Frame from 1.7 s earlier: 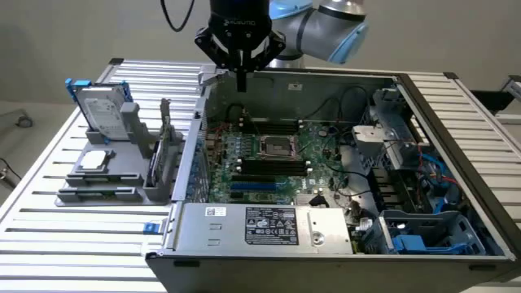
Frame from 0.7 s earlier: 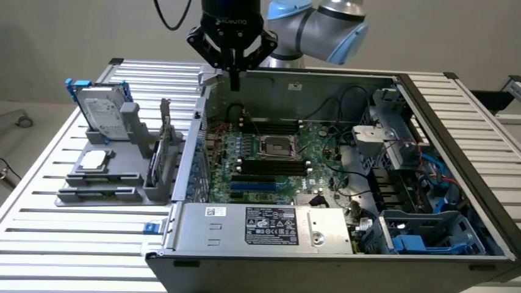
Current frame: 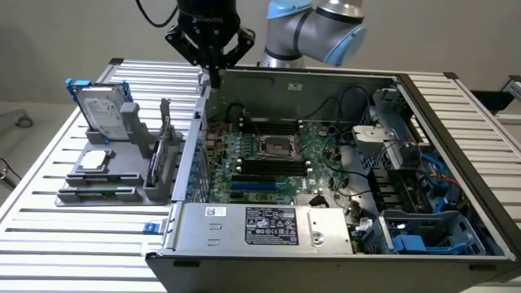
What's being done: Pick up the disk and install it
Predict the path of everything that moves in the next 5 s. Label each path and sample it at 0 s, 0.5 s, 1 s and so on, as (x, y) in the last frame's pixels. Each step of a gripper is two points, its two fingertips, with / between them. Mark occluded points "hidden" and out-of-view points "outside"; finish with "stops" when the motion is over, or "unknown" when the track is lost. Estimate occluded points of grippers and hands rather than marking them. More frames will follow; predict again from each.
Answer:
black two-finger gripper: (213, 87)/(218, 87) (200, 86)/(205, 86) (187, 84)/(192, 84) (175, 82)/(180, 82) (163, 80)/(168, 80) (152, 78)/(157, 78) (141, 75)/(146, 75) (131, 72)/(136, 72) (120, 70)/(125, 70) (108, 69)/(113, 69) (97, 69)/(101, 68)

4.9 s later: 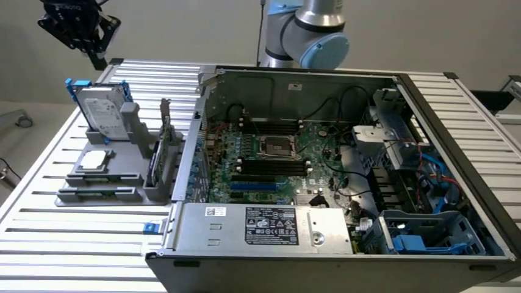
black two-finger gripper: (99, 69)/(103, 68) (87, 69)/(92, 68) (79, 69)/(84, 68) (79, 69)/(84, 68) (78, 69)/(83, 68) (78, 69)/(83, 68) (78, 70)/(83, 69) (79, 72)/(84, 71) stops

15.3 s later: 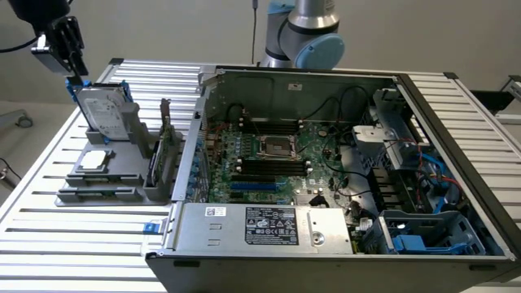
black two-finger gripper: (76, 85)/(83, 75) (77, 89)/(85, 79) (79, 92)/(86, 83) (81, 96)/(88, 86) (83, 99)/(90, 89) (84, 103)/(91, 93) (85, 105)/(92, 95) stops

